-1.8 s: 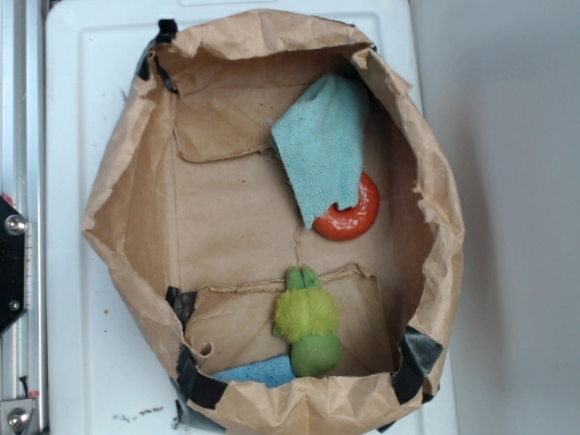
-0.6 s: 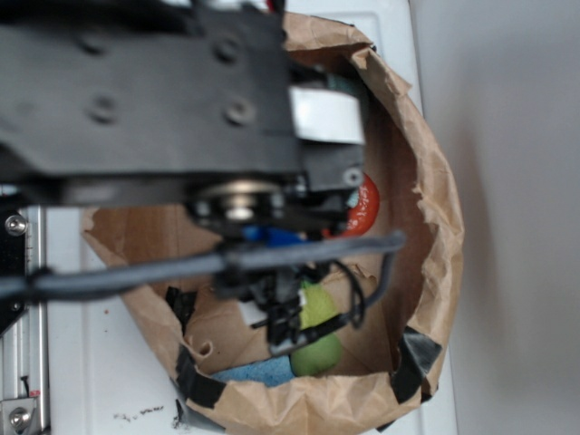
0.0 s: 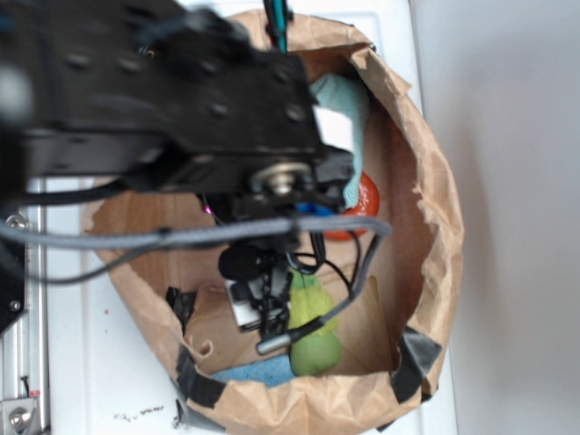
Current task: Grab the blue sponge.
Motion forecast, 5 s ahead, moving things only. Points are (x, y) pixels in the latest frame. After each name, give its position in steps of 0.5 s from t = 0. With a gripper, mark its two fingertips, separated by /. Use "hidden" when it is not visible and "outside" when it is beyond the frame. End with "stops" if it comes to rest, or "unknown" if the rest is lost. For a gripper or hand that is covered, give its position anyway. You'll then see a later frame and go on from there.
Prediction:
black robot gripper: (249, 267)/(263, 190) (230, 286)/(244, 209) (230, 290)/(232, 213) (272, 314)/(278, 240) (248, 322)/(254, 249) (201, 322)/(203, 249) (159, 326)/(154, 254) (165, 338)/(158, 265) (213, 337)/(206, 264) (230, 347)/(221, 275) (223, 366)/(211, 296)

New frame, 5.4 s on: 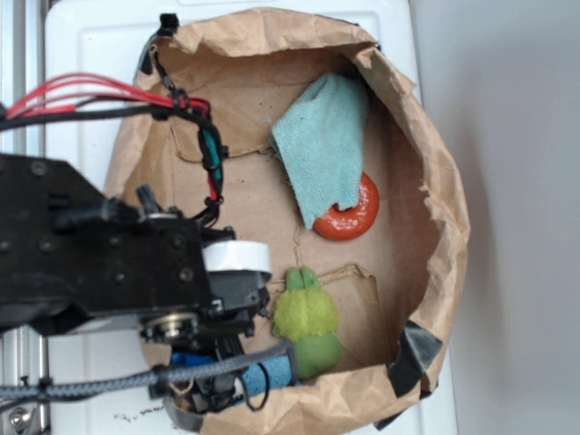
black robot gripper: (217, 381)/(204, 313) (250, 392)/(245, 326) (283, 403)/(285, 340) (280, 400)/(280, 337) (276, 397)/(272, 334) (269, 396)/(262, 334) (264, 403)/(258, 344) (264, 401)/(257, 349) (263, 399)/(256, 353) (260, 399)/(252, 356) (255, 400)/(247, 358)

